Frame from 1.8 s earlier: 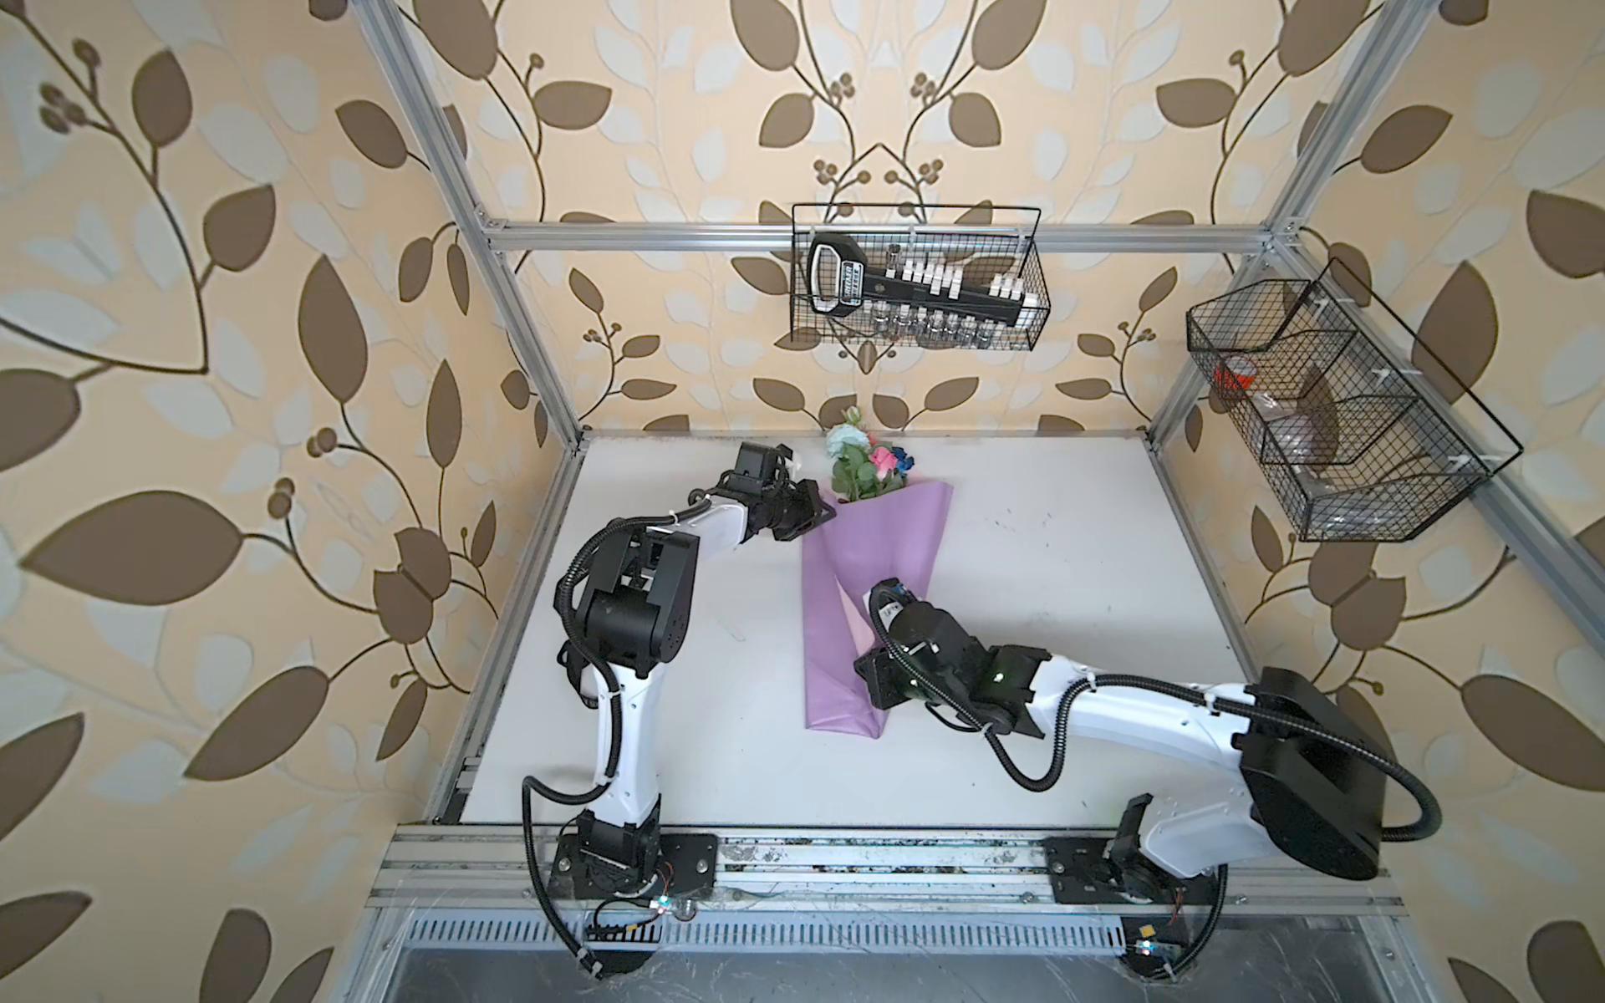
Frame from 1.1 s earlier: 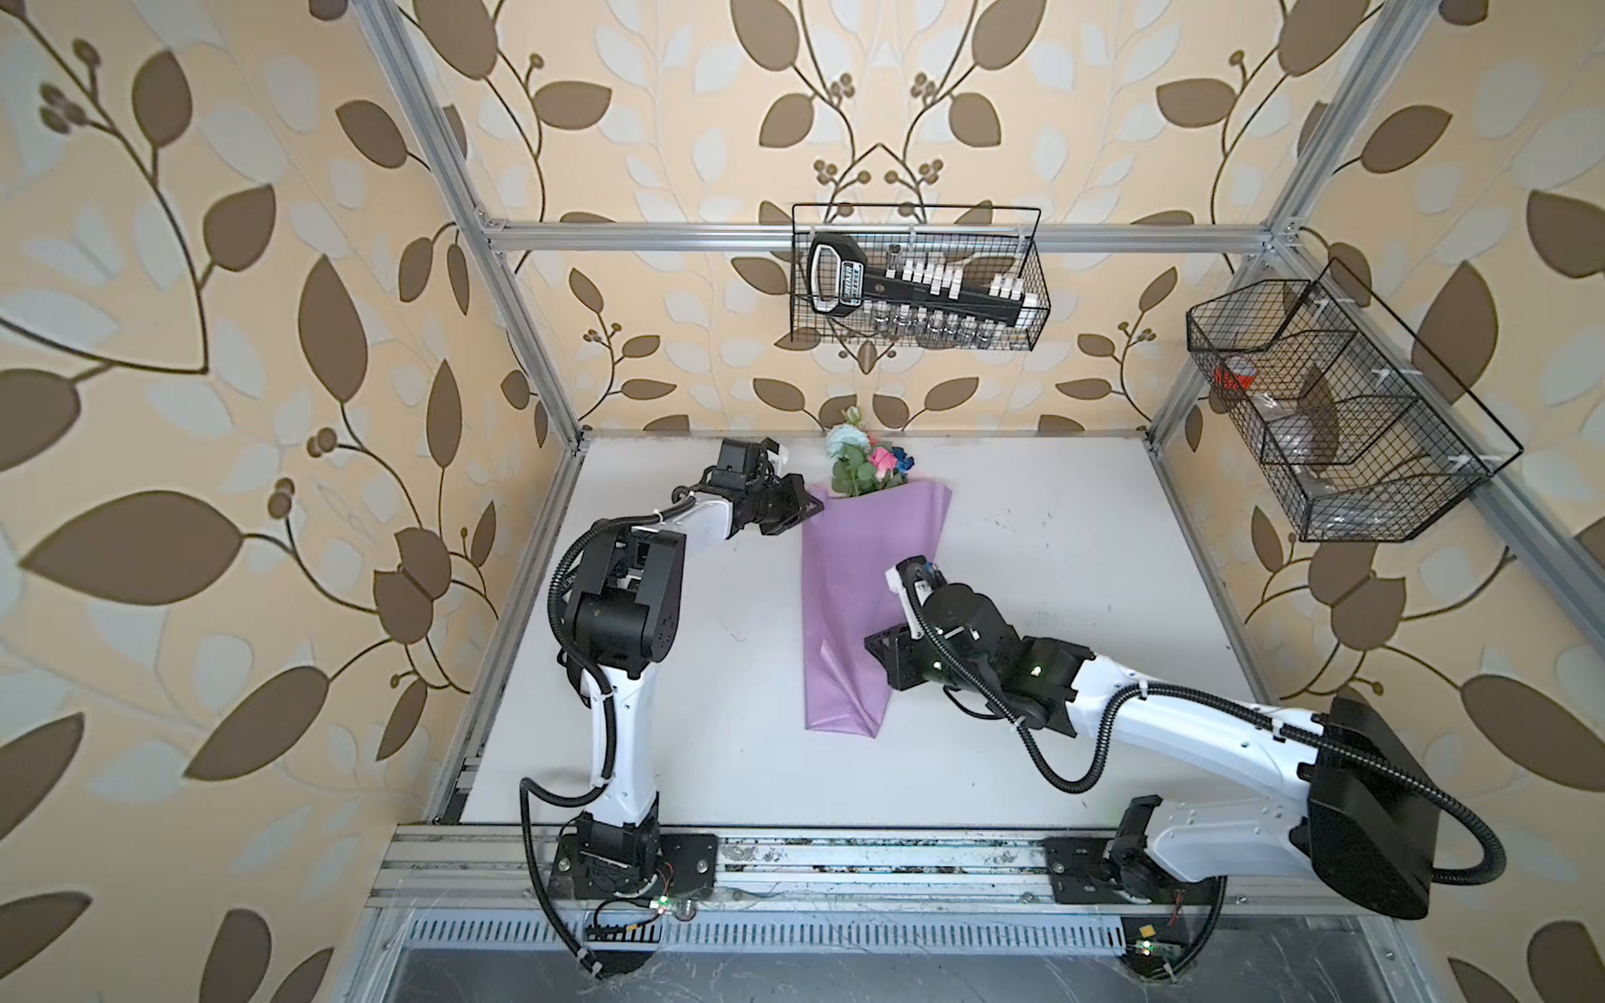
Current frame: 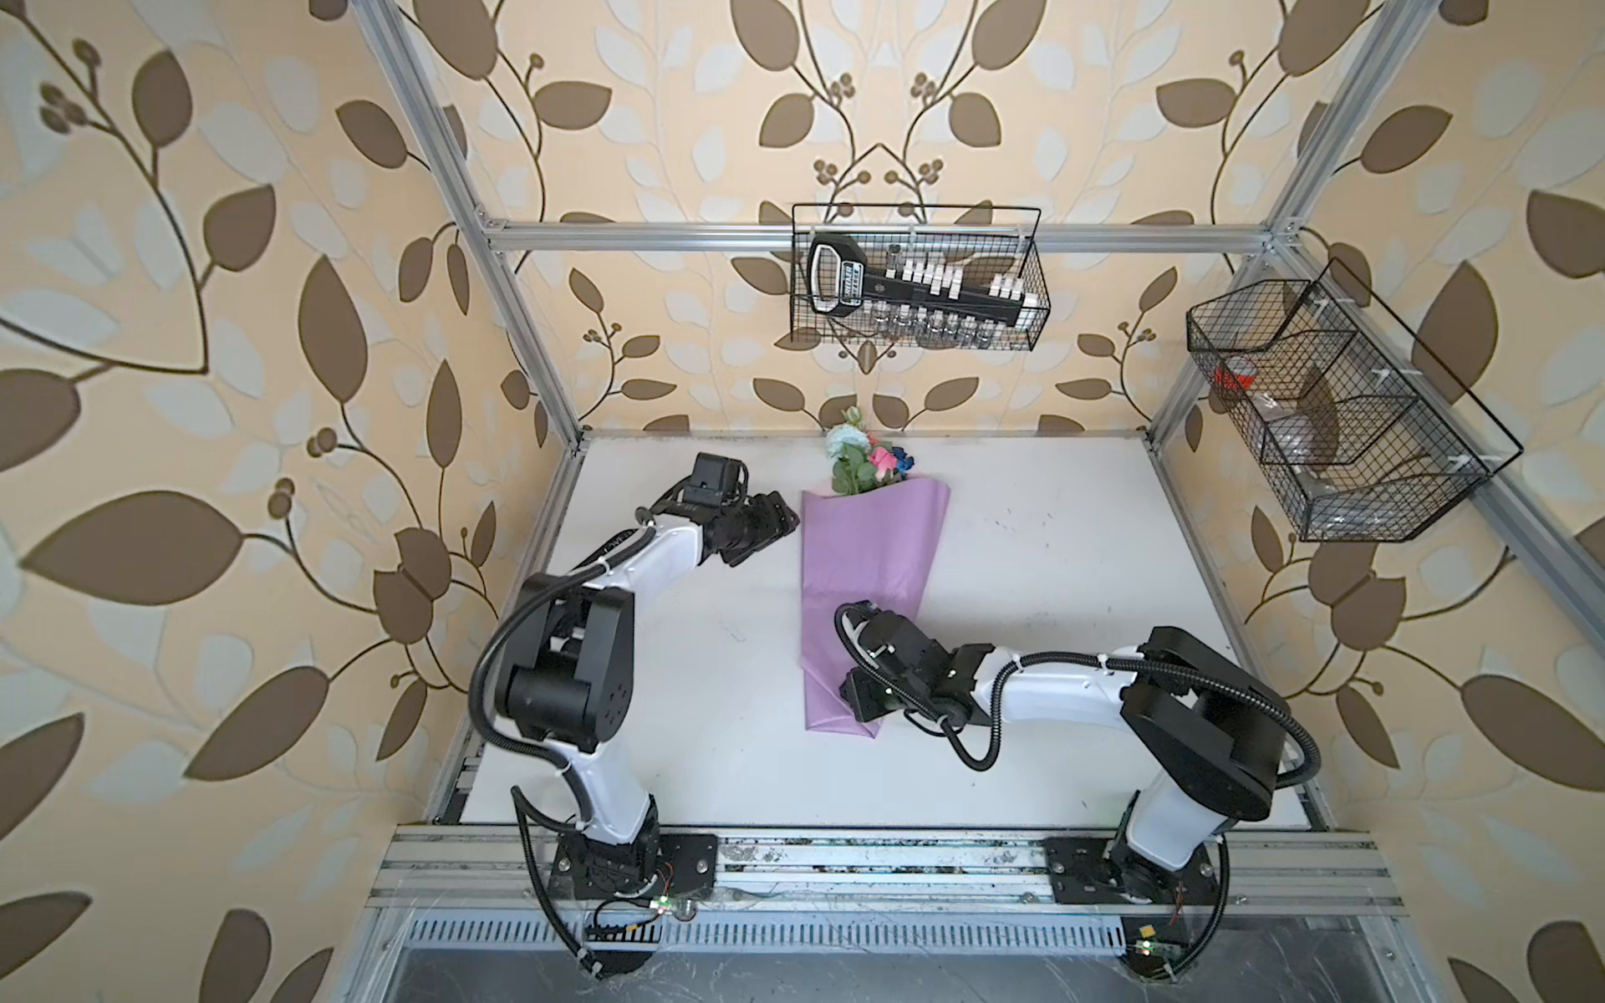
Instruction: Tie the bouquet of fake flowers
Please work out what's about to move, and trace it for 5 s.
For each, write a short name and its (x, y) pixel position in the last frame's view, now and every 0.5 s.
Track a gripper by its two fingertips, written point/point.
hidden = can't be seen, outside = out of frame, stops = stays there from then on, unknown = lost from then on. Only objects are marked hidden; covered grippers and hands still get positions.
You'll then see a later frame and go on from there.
robot's left gripper: (765, 537)/(800, 518) (805, 655)/(820, 649) (828, 664)/(837, 660) (833, 672)/(837, 670) (833, 673)/(834, 672) (836, 672)/(836, 672) (837, 672)/(837, 672) (835, 674)/(836, 673) (837, 647)/(848, 642) (837, 633)/(841, 632) (835, 635)/(835, 635)
robot's right gripper: (841, 693)/(847, 691) (845, 700)/(851, 698) (842, 703)/(849, 701) (853, 699)/(859, 698) (874, 667)/(879, 668) (896, 627)/(900, 629) (927, 550)/(931, 552) (961, 501)/(965, 505) (981, 494)/(989, 500) (904, 573)/(911, 577) (927, 541)/(932, 546)

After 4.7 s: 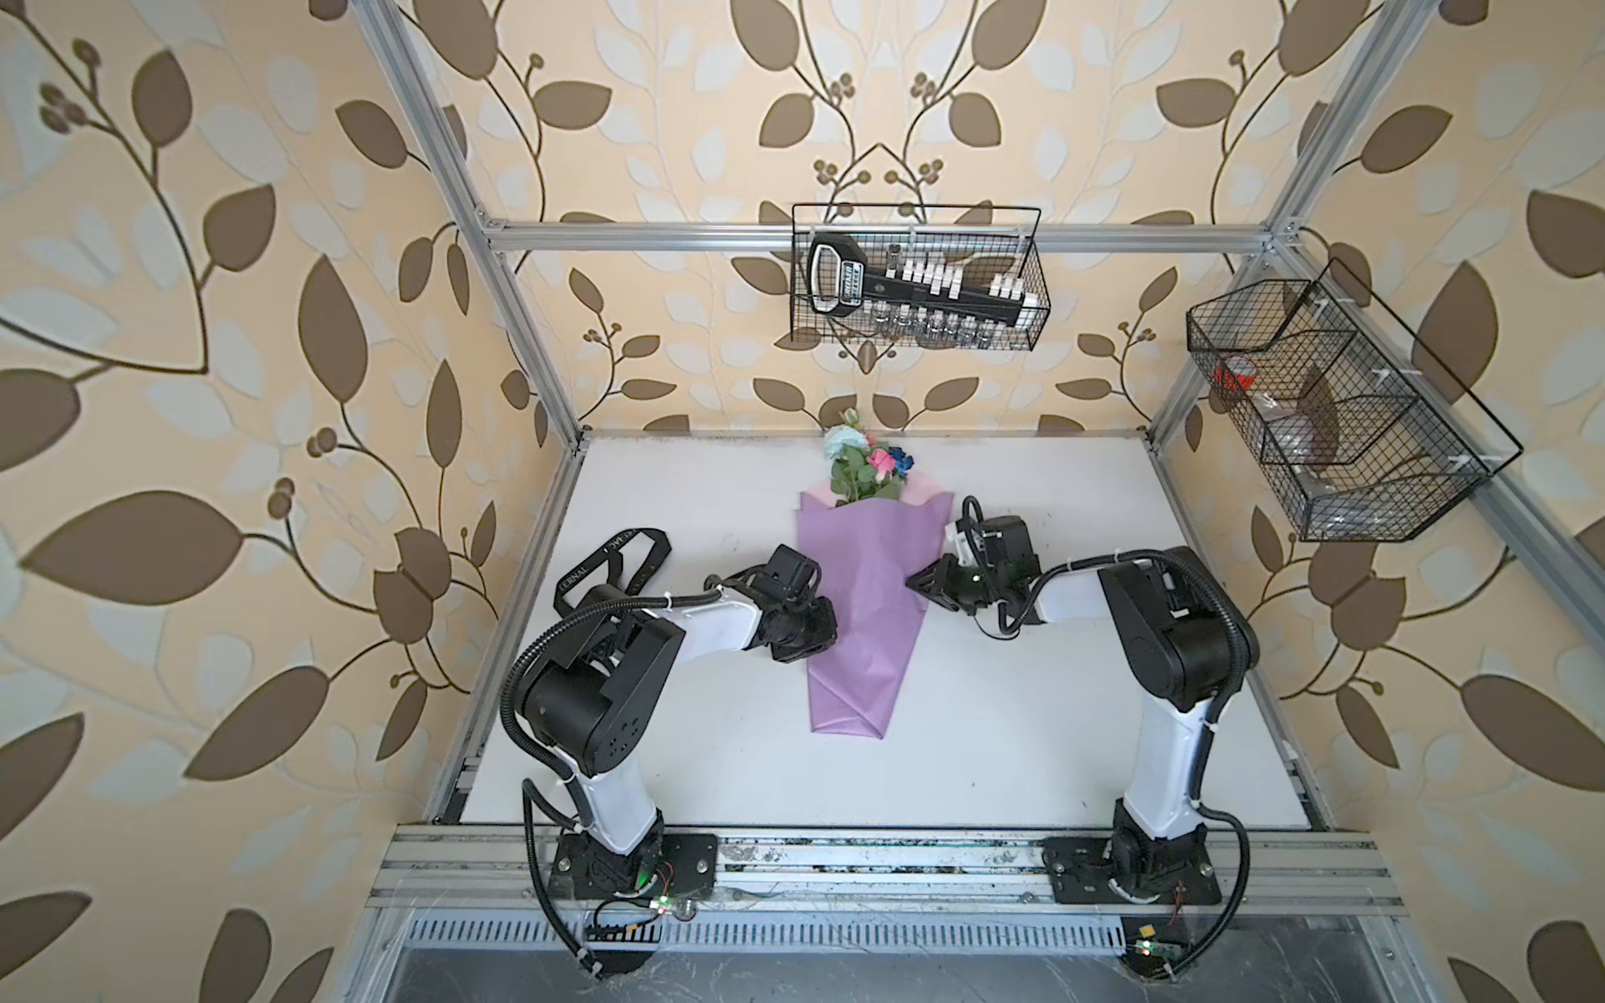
flower bouquet in purple wrapping: (868, 579) (868, 577) (868, 577) (868, 577) (874, 572) (944, 568) (1019, 565) (1051, 564) stops
robot's left gripper: (834, 638)/(835, 637) (835, 635)/(835, 635) (838, 620)/(851, 616) (776, 562)/(827, 545) (815, 562)/(831, 556) (884, 565)/(884, 565) (984, 564)/(990, 561) (910, 553)/(938, 532) (706, 517)/(751, 484) (553, 645)/(595, 590) (593, 656)/(605, 626)
robot's right gripper: (909, 581)/(914, 585) (940, 512)/(944, 517) (971, 487)/(981, 499) (930, 545)/(953, 560) (898, 556)/(907, 561) (979, 557)/(980, 558) (1081, 563)/(1082, 564) (1089, 548)/(1117, 564) (1043, 545)/(1097, 570) (956, 561)/(1016, 568) (959, 560)/(1020, 568)

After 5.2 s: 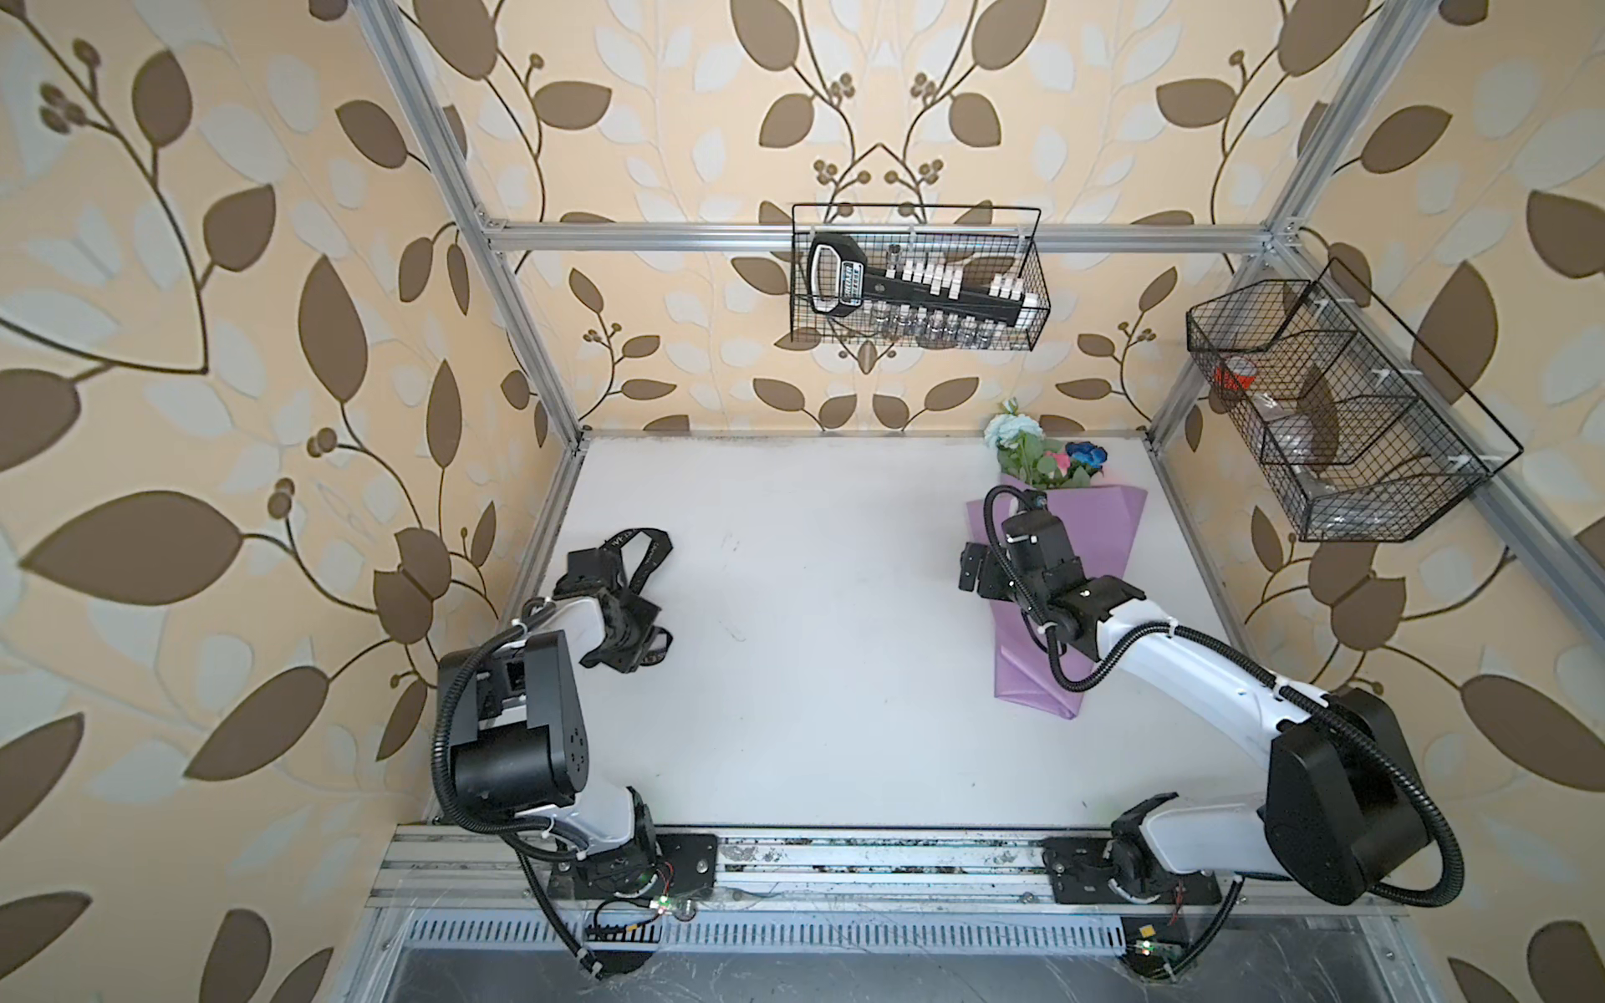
black ribbon: (622, 599) (730, 587) (755, 592) (757, 594) (757, 594) (762, 599) (806, 603) (791, 610) (789, 610) (778, 629) (755, 634)
robot's left gripper: (654, 633)/(654, 633) (886, 631)/(888, 630) (780, 574)/(835, 555) (674, 564)/(717, 545) (685, 570)/(725, 559) (703, 579)/(706, 578) (628, 531)/(628, 530) (464, 467)/(464, 467) (442, 464)/(442, 464) (446, 468)/(447, 468) (470, 508)/(527, 472)
robot's right gripper: (963, 557)/(1024, 566) (969, 554)/(1030, 564) (951, 585)/(1010, 590) (886, 611)/(929, 603) (849, 627)/(885, 613) (874, 622)/(882, 619) (975, 606)/(977, 606) (1012, 575)/(1016, 575) (1049, 547)/(1058, 549) (952, 599)/(991, 603) (939, 612)/(961, 613)

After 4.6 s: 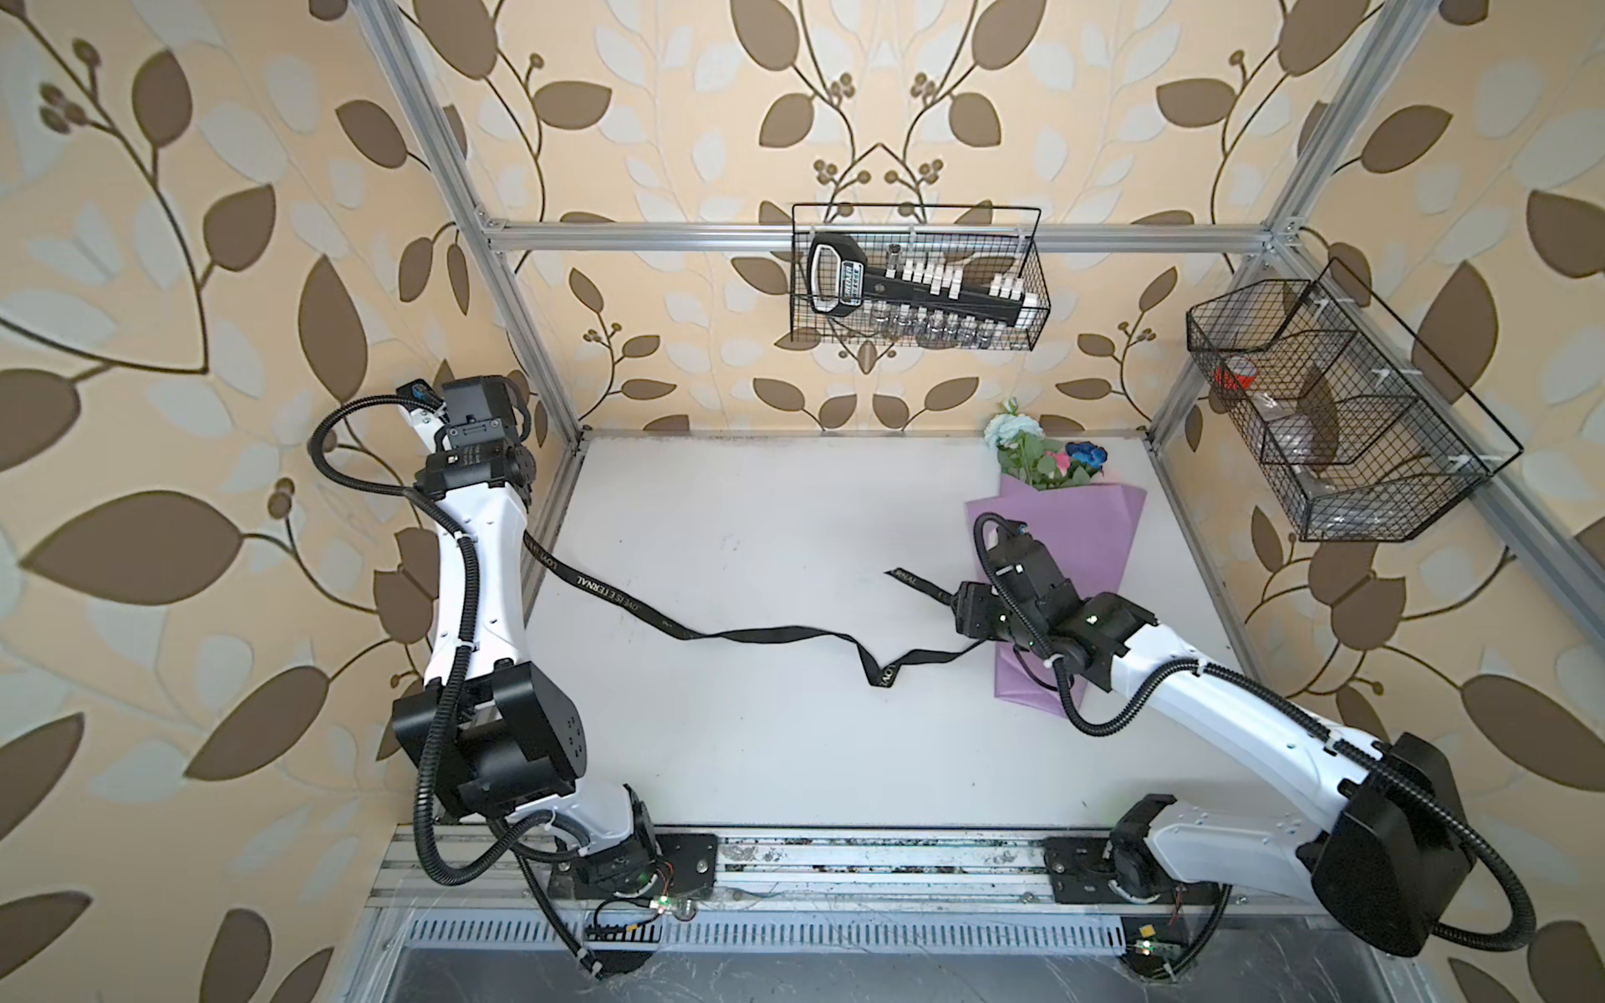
robot's left gripper: (452, 473)/(452, 473) (483, 507)/(546, 467) (710, 523)/(762, 504) (929, 637)/(963, 677) (915, 620)/(939, 657) (954, 656)/(954, 656) (1007, 693)/(1008, 694) (966, 590)/(1014, 608) (978, 599)/(1011, 604) (1001, 604)/(1017, 606) (1005, 607)/(1014, 608)
robot's right gripper: (952, 603)/(990, 607) (938, 616)/(957, 617) (980, 623)/(1000, 627) (1062, 579)/(1084, 592) (1080, 579)/(1103, 594) (1093, 592)/(1128, 617) (1087, 580)/(1136, 619) (1085, 549)/(1137, 581) (1068, 561)/(1119, 591) (1044, 556)/(1094, 582) (1060, 558)/(1111, 586)

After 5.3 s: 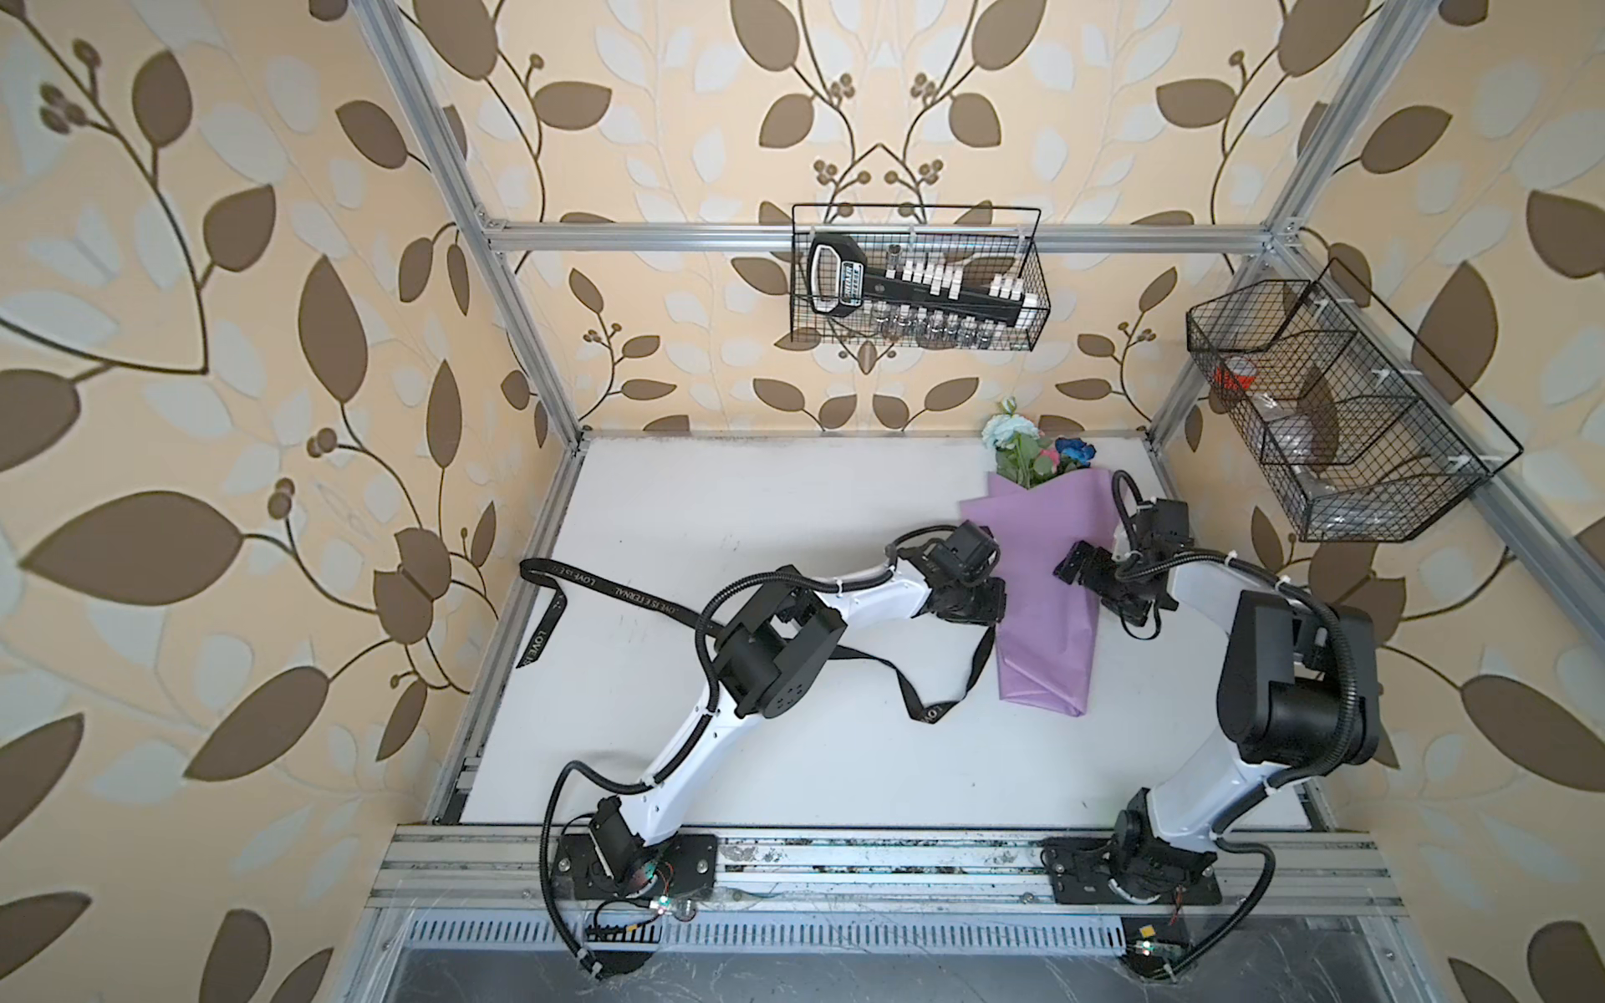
flower bouquet in purple wrapping: (1043, 559) (1038, 552) (1023, 539) (1017, 533) (1026, 527) (1038, 520) (1048, 515) (1039, 519) (970, 557) (883, 617) (866, 642)
robot's left gripper: (1006, 608)/(1012, 608) (1014, 609)/(1014, 609) (1010, 605)/(1011, 605) (1006, 603)/(1012, 603) (976, 597)/(1008, 603) (941, 630)/(969, 649) (1007, 657)/(1007, 657) (1009, 646)/(1046, 684) (862, 657)/(915, 697) (706, 634)/(770, 624) (705, 637)/(770, 627)
robot's right gripper: (1056, 571)/(1104, 601) (1019, 564)/(1065, 588) (990, 563)/(1042, 577) (1014, 569)/(1023, 570) (1061, 576)/(1064, 576) (1063, 550)/(1066, 551) (1047, 538)/(1050, 538) (1054, 540)/(1056, 541) (997, 567)/(999, 567) (883, 647)/(885, 647) (871, 676)/(874, 677)

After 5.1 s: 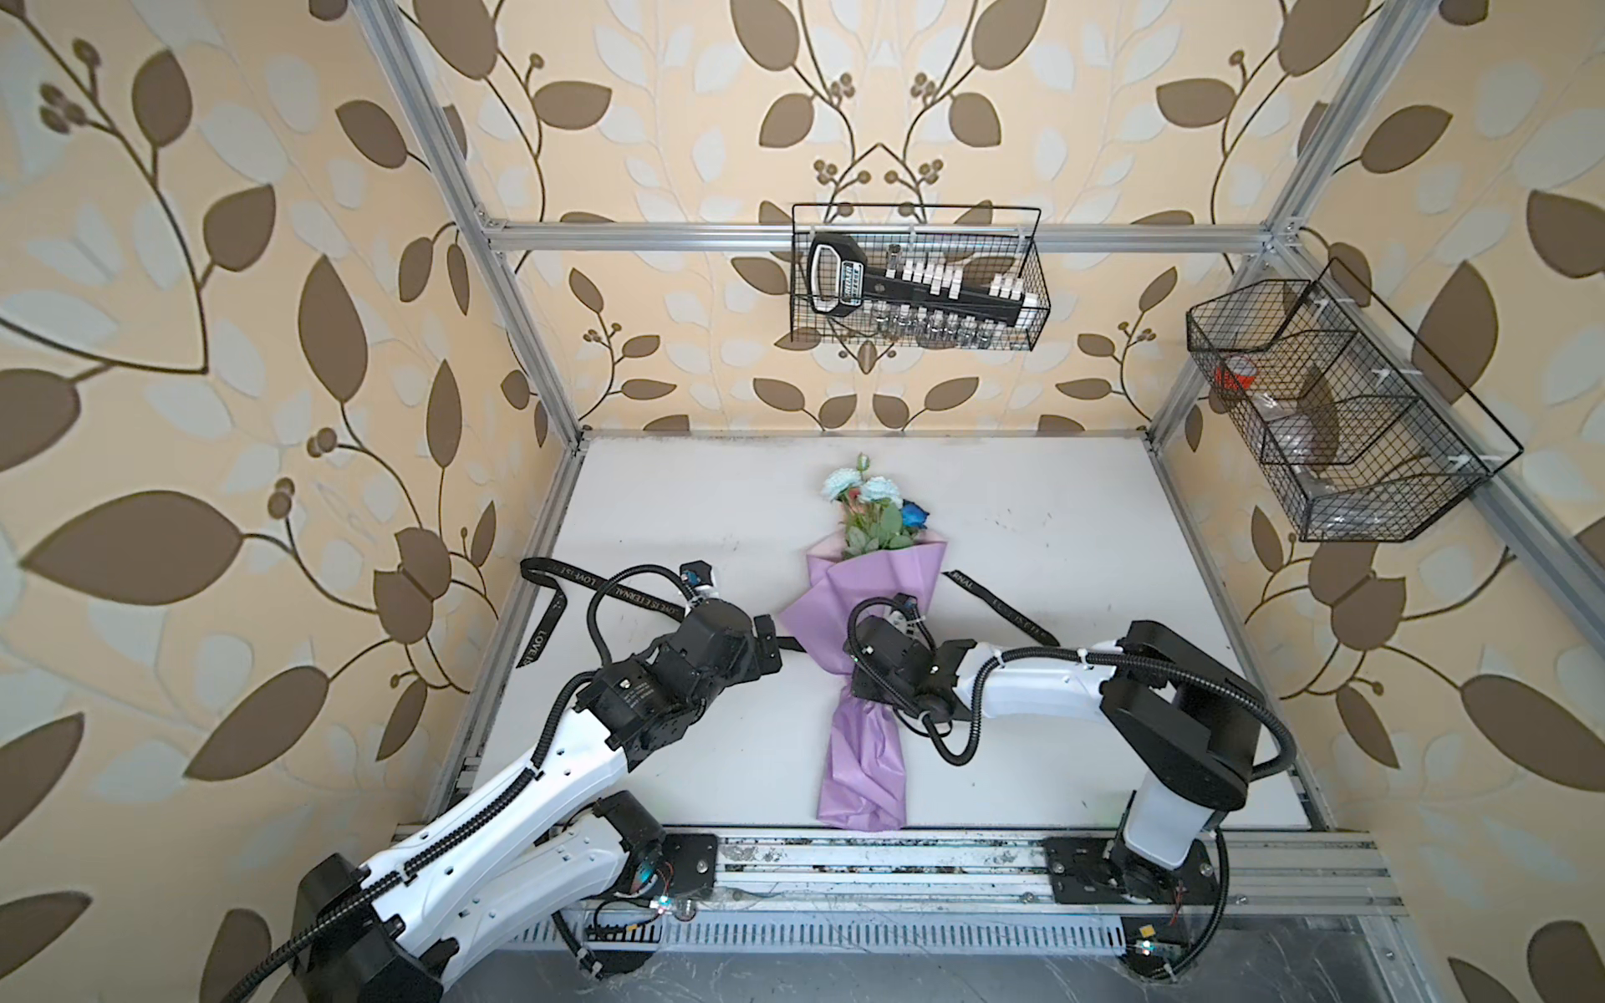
flower bouquet in purple wrapping: (865, 644) (885, 614) (925, 604) (931, 602) (924, 608) (916, 619) stops
black ribbon: (802, 644) (805, 619) (813, 617) (815, 617) (815, 617) (815, 617) (815, 617) (815, 617) (821, 617) (845, 619) (876, 623)
robot's left gripper: (707, 637)/(772, 627) (710, 634)/(774, 623) (633, 619)/(685, 581) (589, 597)/(627, 550) (559, 598)/(600, 551) stops
robot's right gripper: (869, 673)/(872, 673) (891, 642)/(894, 643) (938, 633)/(941, 633) (936, 633)/(946, 634) (906, 635)/(947, 640) (908, 637)/(964, 645) (993, 596)/(1041, 614) (1067, 641)/(1110, 665) (1079, 644)/(1104, 657) (1156, 639)/(1157, 640) (1224, 609)/(1225, 610)

